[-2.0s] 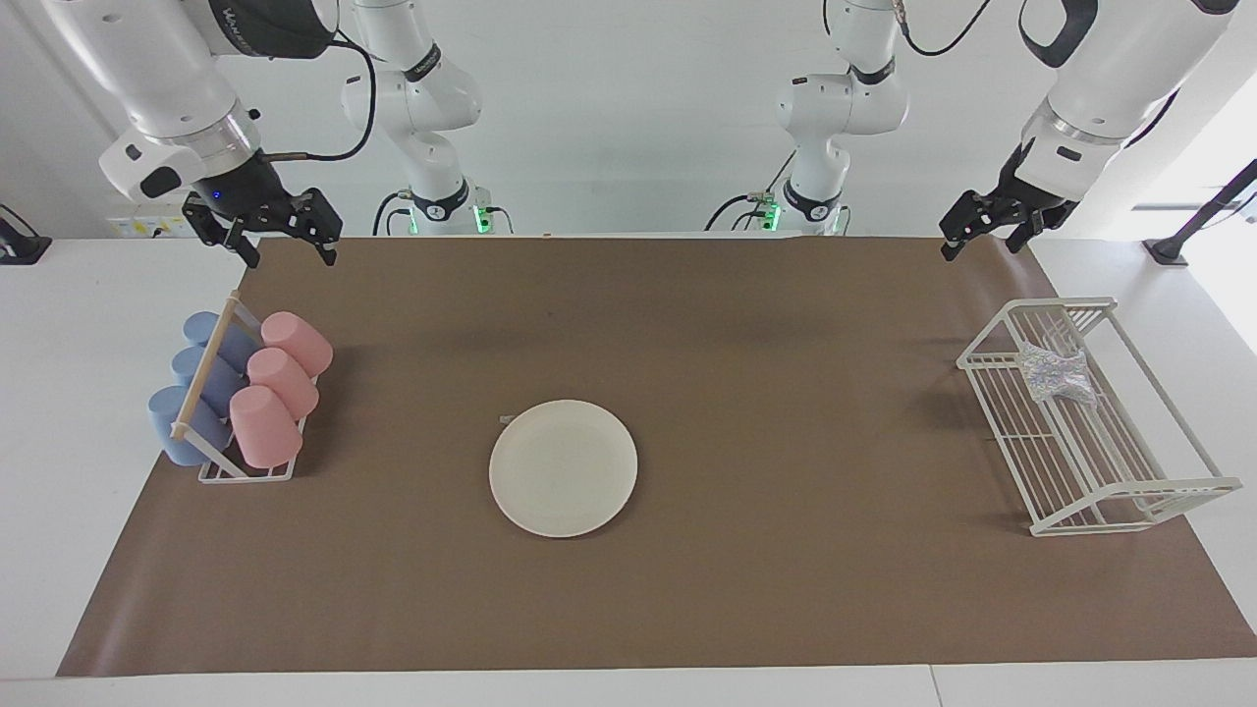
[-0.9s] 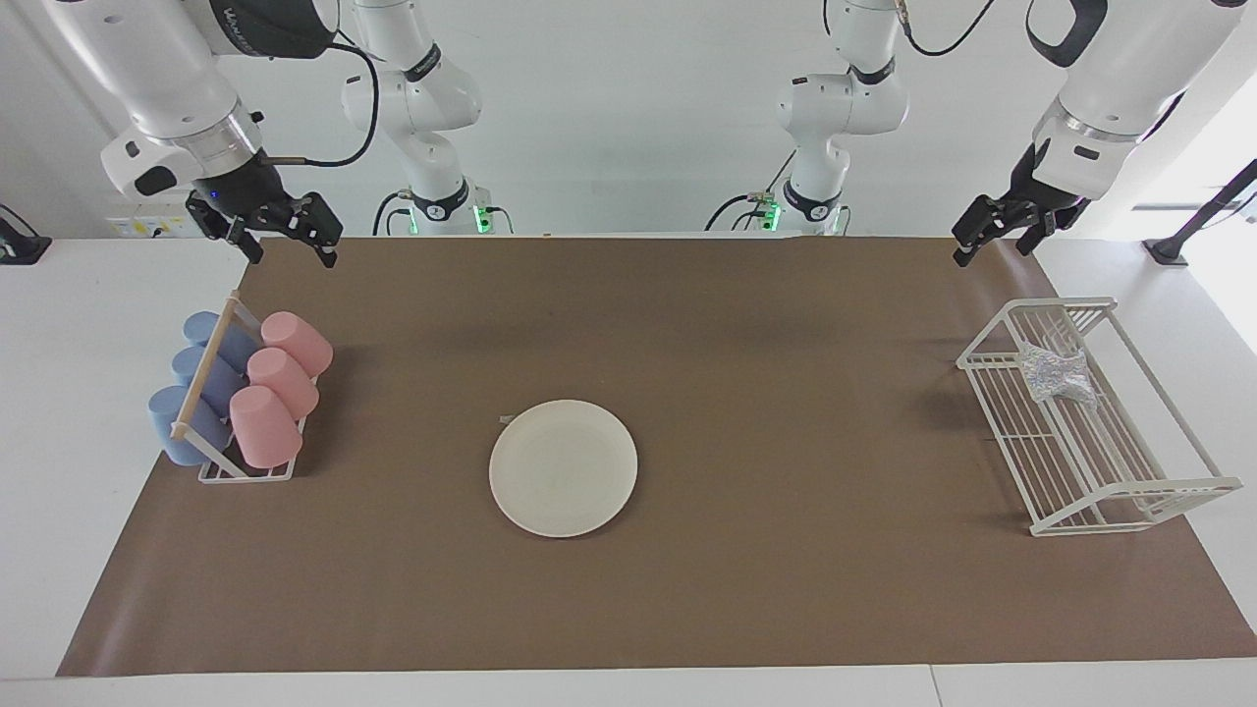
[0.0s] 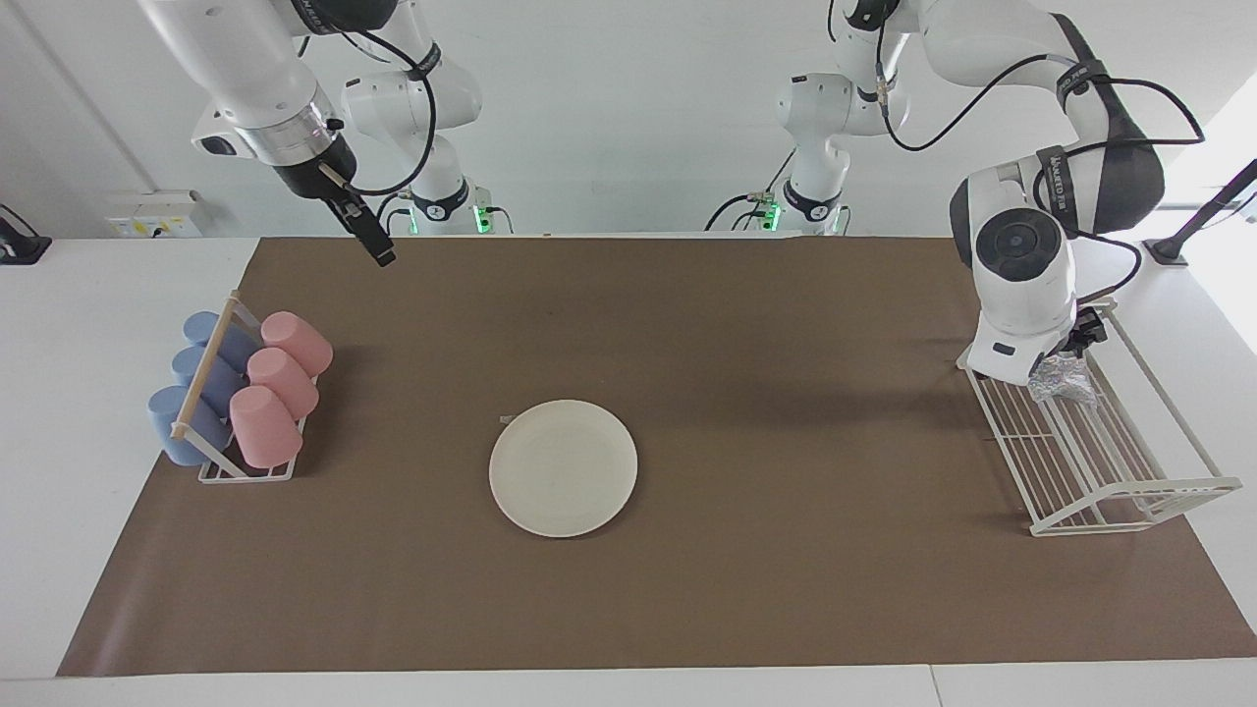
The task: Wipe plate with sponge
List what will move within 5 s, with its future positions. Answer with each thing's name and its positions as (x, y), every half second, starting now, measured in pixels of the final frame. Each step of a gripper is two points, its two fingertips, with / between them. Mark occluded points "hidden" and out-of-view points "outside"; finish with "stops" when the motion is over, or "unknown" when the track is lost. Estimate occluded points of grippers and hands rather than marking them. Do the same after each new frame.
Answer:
silver mesh sponge: (1057, 373) (1058, 377) (1066, 379) hidden (960, 289) (885, 263) (781, 256) (723, 251) (685, 245) stops
robot's left gripper: (1006, 373)/(1075, 350) (1012, 394)/(1077, 375) (1044, 384)/(1054, 381) (1058, 355)/(1062, 354) (988, 298)/(990, 297) (928, 263)/(929, 263) (801, 249)/(801, 249) (752, 245)/(752, 246) (705, 241)/(705, 243) stops
robot's right gripper: (350, 221)/(386, 261) (402, 216)/(428, 261) (440, 211)/(467, 257) (471, 226)/(496, 274) (482, 232)/(507, 281) (491, 235)/(511, 285) (525, 229)/(544, 278) (560, 229)/(571, 279) (629, 222)/(639, 267) (654, 223)/(661, 267) (665, 223)/(674, 264)

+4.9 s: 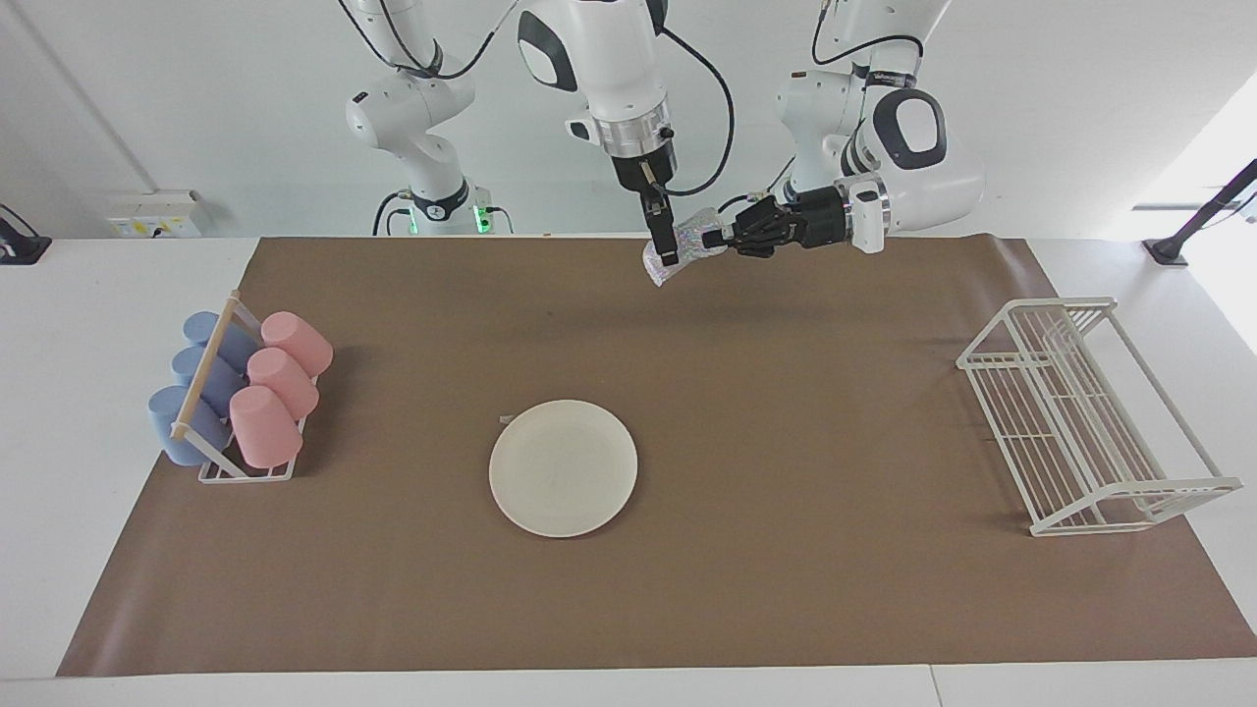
silver mesh sponge: (683, 245) (687, 247) (690, 247) (691, 247) (689, 247) (664, 254) (615, 281) (587, 351) (573, 428) (556, 455) (564, 455)
robot's left gripper: (708, 242)/(708, 244) (710, 243)/(710, 245) (711, 244)/(711, 245) (712, 233)/(713, 250) (750, 242)/(759, 267) (828, 243)/(846, 262) (858, 246)/(892, 258) (927, 233)/(979, 233) (953, 224)/(1013, 220) (973, 220)/(1035, 216) (977, 246)/(1039, 241)
robot's right gripper: (662, 223)/(671, 264) (669, 235)/(676, 265) (678, 253)/(679, 256) (679, 253)/(680, 256) (678, 253)/(679, 255) (648, 260)/(649, 262) (597, 288)/(598, 290) (575, 362)/(576, 364) (560, 437)/(562, 439) (531, 468)/(533, 470) (562, 461)/(563, 463)

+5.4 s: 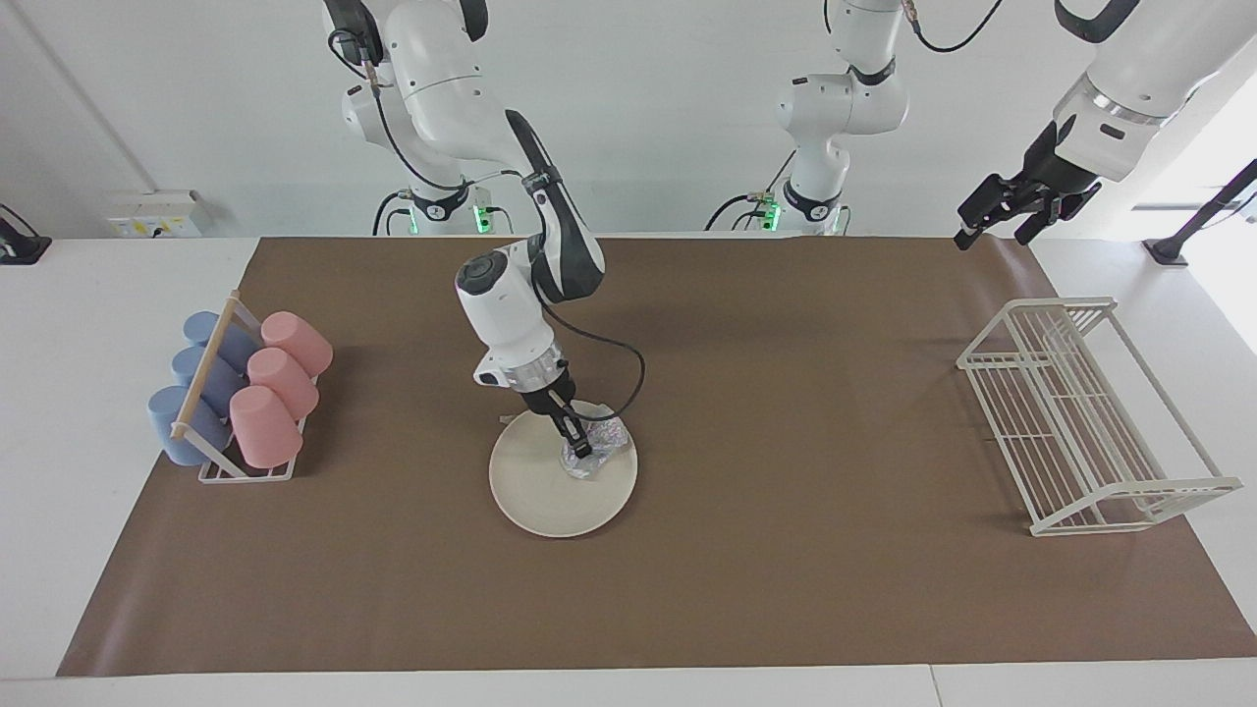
silver mesh sponge: (595, 444) (561, 457) (601, 438) (600, 431) (598, 380) (616, 325) (644, 301) (648, 302) (648, 304) (662, 309) (718, 312)
robot's left gripper: (962, 244)/(1017, 238) (905, 260)/(940, 259) (863, 266)/(887, 269) (863, 264)/(886, 268) (852, 262)/(871, 267) (761, 272)/(782, 285) (681, 264)/(704, 283) (670, 273)/(691, 289) (658, 283)/(660, 284) (660, 283)/(661, 284) (725, 294)/(726, 294)
robot's right gripper: (582, 453)/(584, 455) (545, 469)/(547, 471) (590, 450)/(591, 451) (590, 442)/(591, 444) (577, 389)/(579, 391) (604, 327)/(605, 330) (631, 310)/(632, 312) (634, 307)/(635, 310) (633, 309)/(634, 312) (606, 310)/(613, 329) (580, 293)/(591, 335)

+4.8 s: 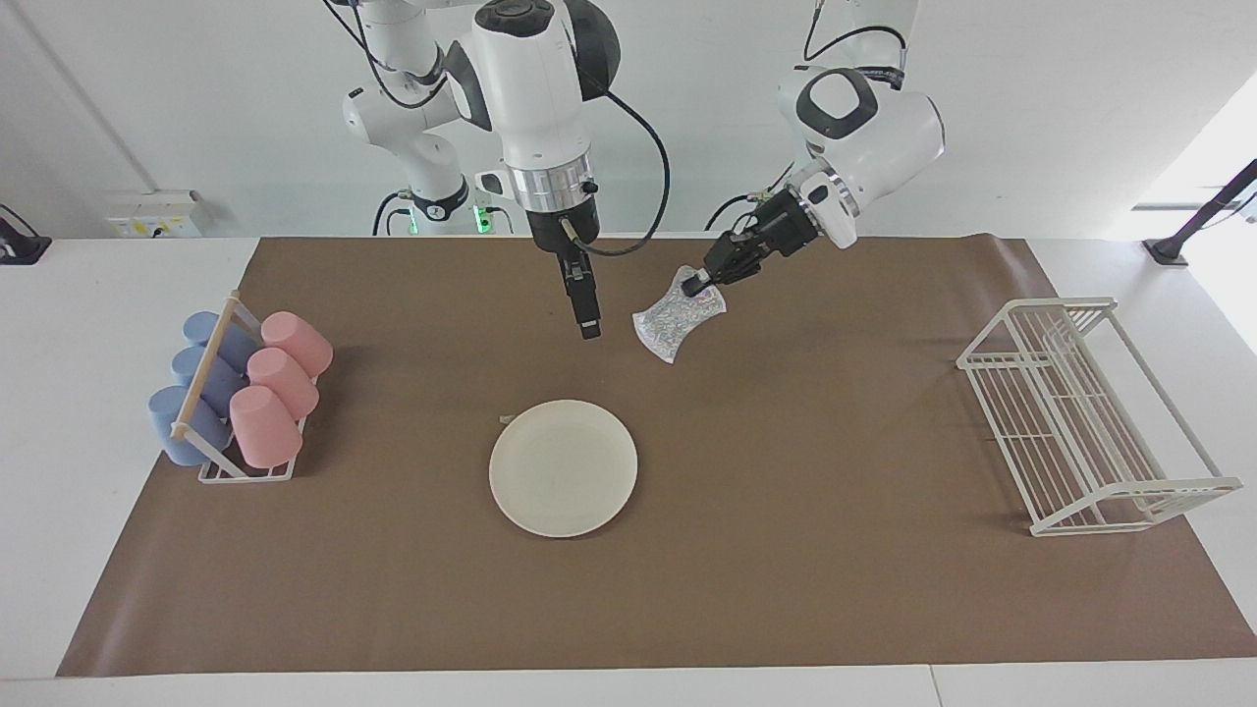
silver mesh sponge: (678, 314) (773, 310) (860, 311) (952, 313) (1044, 314) (1087, 344) (1072, 351) (1056, 353) stops
robot's left gripper: (688, 291)/(689, 292) (795, 288)/(796, 288) (866, 293)/(867, 293) (959, 289)/(962, 288) (1045, 279)/(1049, 278) (1086, 325)/(1090, 323) (1051, 336)/(1054, 334) (1036, 345)/(1052, 335) (999, 360)/(1057, 325) (991, 359)/(1047, 321) (1003, 288)/(1062, 259)
robot's right gripper: (583, 300)/(593, 337) (537, 299)/(553, 340) (396, 311)/(439, 342) (323, 321)/(388, 332) (296, 310)/(370, 306) (307, 285)/(379, 280) (300, 277)/(371, 272) (302, 272)/(372, 268) stops

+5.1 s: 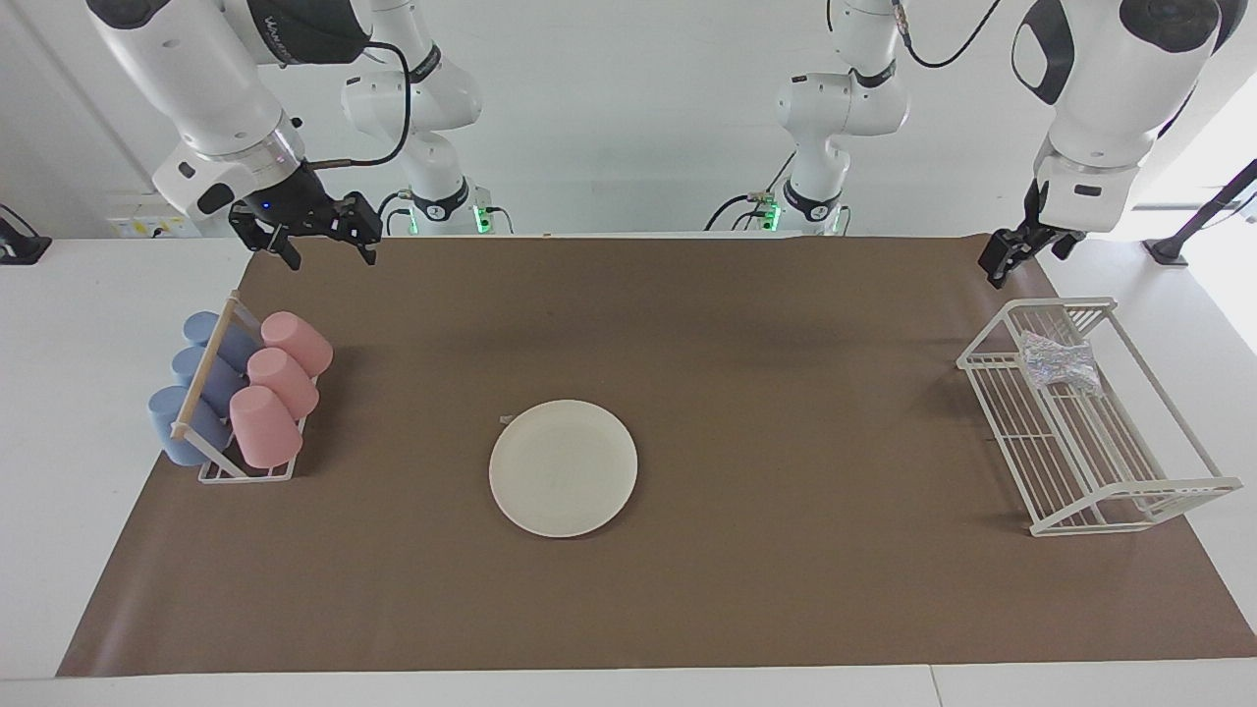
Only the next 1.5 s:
robot's left gripper: (999, 281)/(1057, 254) (964, 232)/(1020, 215) (969, 265)/(1026, 253) (956, 246)/(1016, 237)

